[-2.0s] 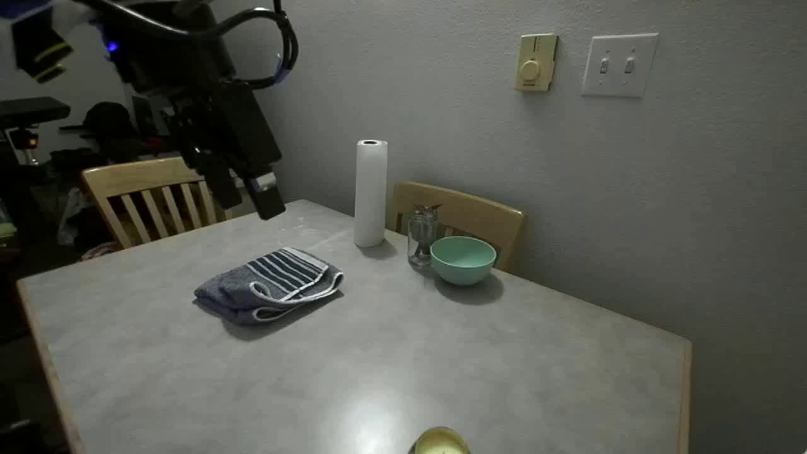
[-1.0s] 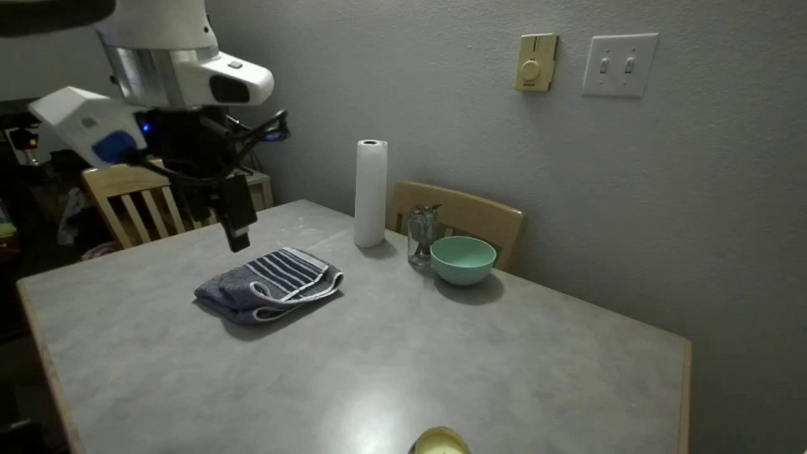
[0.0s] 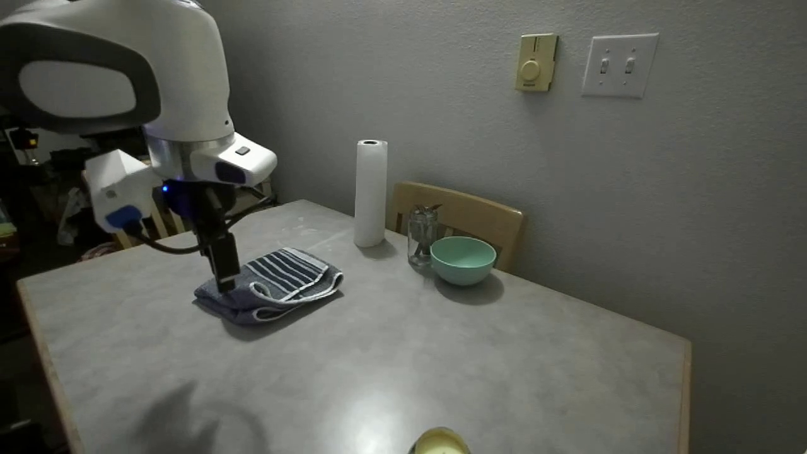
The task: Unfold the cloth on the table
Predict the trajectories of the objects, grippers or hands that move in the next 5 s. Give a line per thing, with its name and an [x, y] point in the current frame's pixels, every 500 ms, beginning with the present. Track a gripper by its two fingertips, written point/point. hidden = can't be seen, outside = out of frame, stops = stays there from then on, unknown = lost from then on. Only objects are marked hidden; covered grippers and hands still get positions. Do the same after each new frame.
gripper: [229, 286]/[210, 254] [228, 295]/[213, 264] [233, 295]/[216, 265] [244, 298]/[225, 266] [257, 308]/[235, 275] [254, 312]/[236, 278] [253, 322]/[242, 287] [251, 319]/[240, 285] [243, 324]/[234, 292] [251, 303]/[237, 276] [281, 297]/[264, 268]

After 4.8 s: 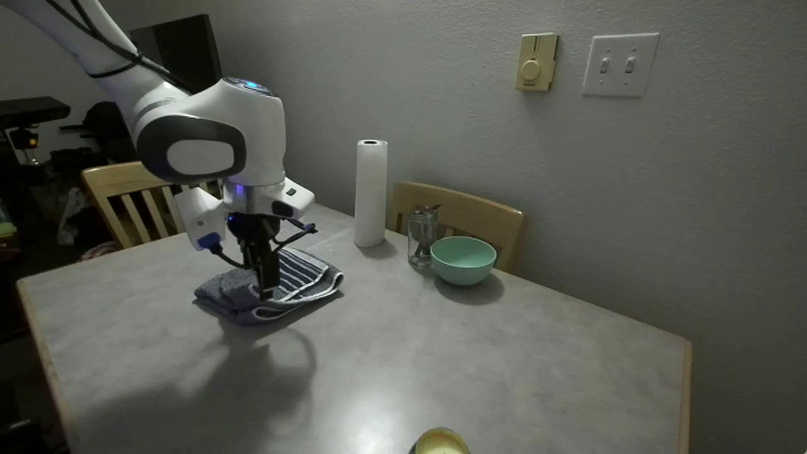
gripper: [267, 296]/[251, 269] [298, 295]/[281, 265] [300, 301]/[283, 272] [308, 310]/[290, 281] [320, 308]/[300, 280] [313, 315]/[297, 284] [303, 312]/[287, 280] [302, 310]/[287, 281] [298, 305]/[291, 292] [295, 300]/[293, 296] [308, 302]/[306, 298]

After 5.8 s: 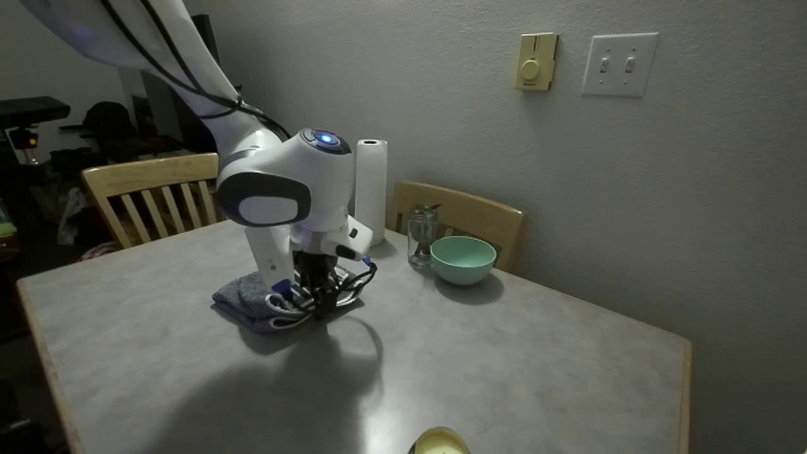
blue striped towel: [288, 296] [288, 296] [288, 296] [288, 296] [288, 296] [287, 294] [285, 288] [281, 279] [273, 278] stops
gripper: [321, 317]/[306, 288] [324, 317]/[308, 286] [326, 316]/[310, 287] [321, 315]/[311, 297] [315, 308]/[314, 306] [317, 291]/[316, 291] [305, 254]/[304, 254] [264, 245]/[263, 244] [244, 240]/[243, 240] [235, 234]/[234, 234] [229, 233]/[228, 232]

